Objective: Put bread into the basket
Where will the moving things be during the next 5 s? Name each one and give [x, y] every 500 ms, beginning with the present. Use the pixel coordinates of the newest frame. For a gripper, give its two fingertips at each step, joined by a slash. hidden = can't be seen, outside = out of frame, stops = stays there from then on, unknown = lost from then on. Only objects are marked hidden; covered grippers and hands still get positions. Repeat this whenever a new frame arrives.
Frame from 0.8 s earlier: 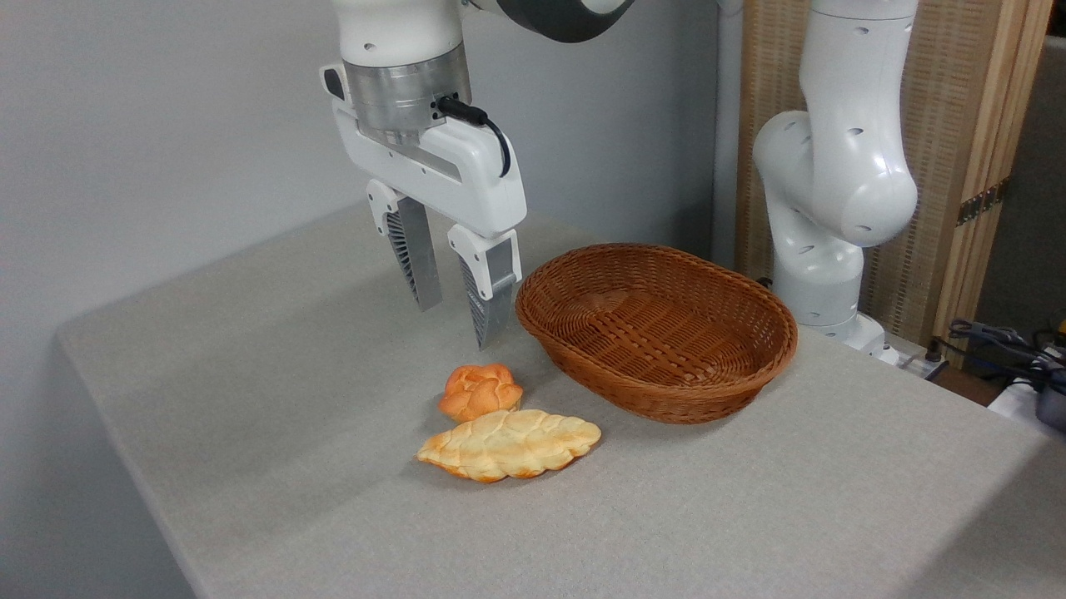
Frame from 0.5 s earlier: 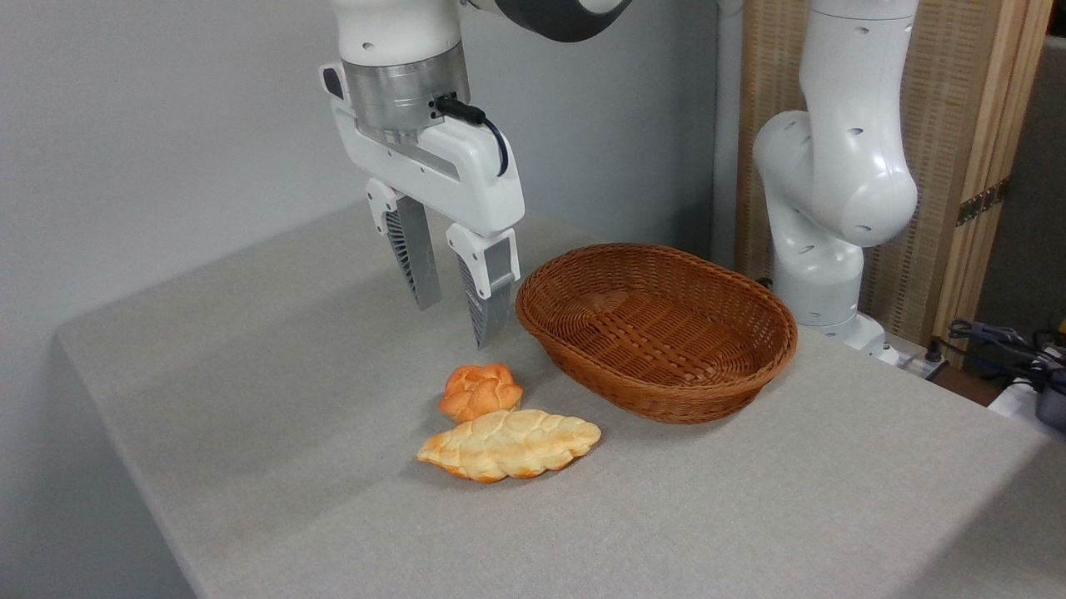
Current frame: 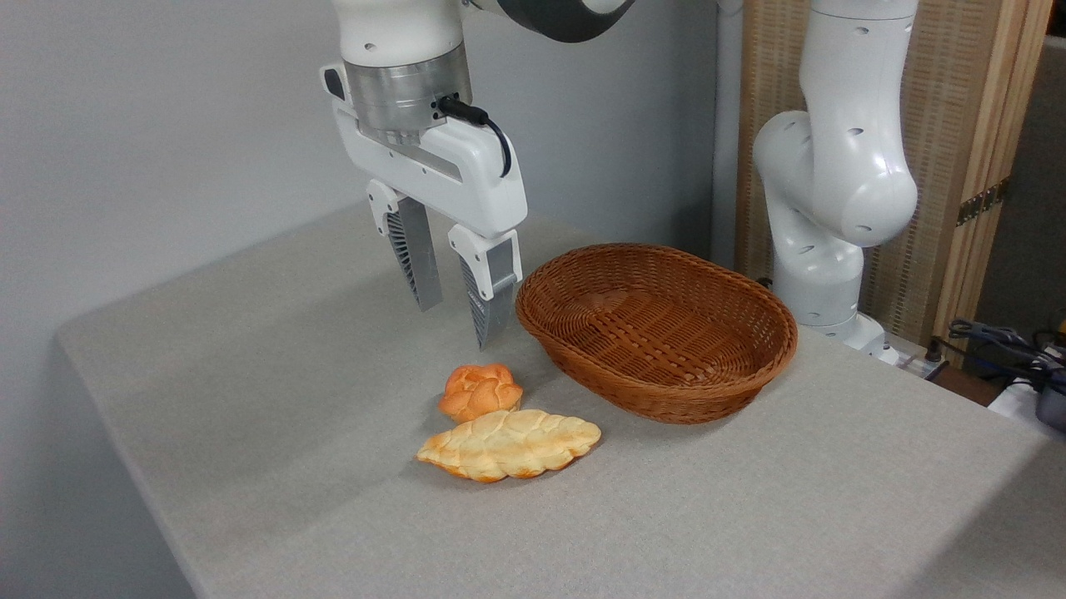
round orange bread bun: [481, 394] [481, 394] [481, 394] [481, 394] [481, 394] [480, 394] [476, 393] [470, 349] [510, 297] [573, 267] [602, 313]
robot gripper: [431, 306]/[490, 344] [430, 305]/[490, 342] [430, 304]/[488, 341] [443, 321]/[492, 360] [460, 359]/[494, 396] [467, 382]/[493, 416] [472, 393]/[485, 409] [470, 349]/[480, 361] [510, 298]/[519, 308] [567, 259]/[574, 269] [556, 260]/[566, 278]

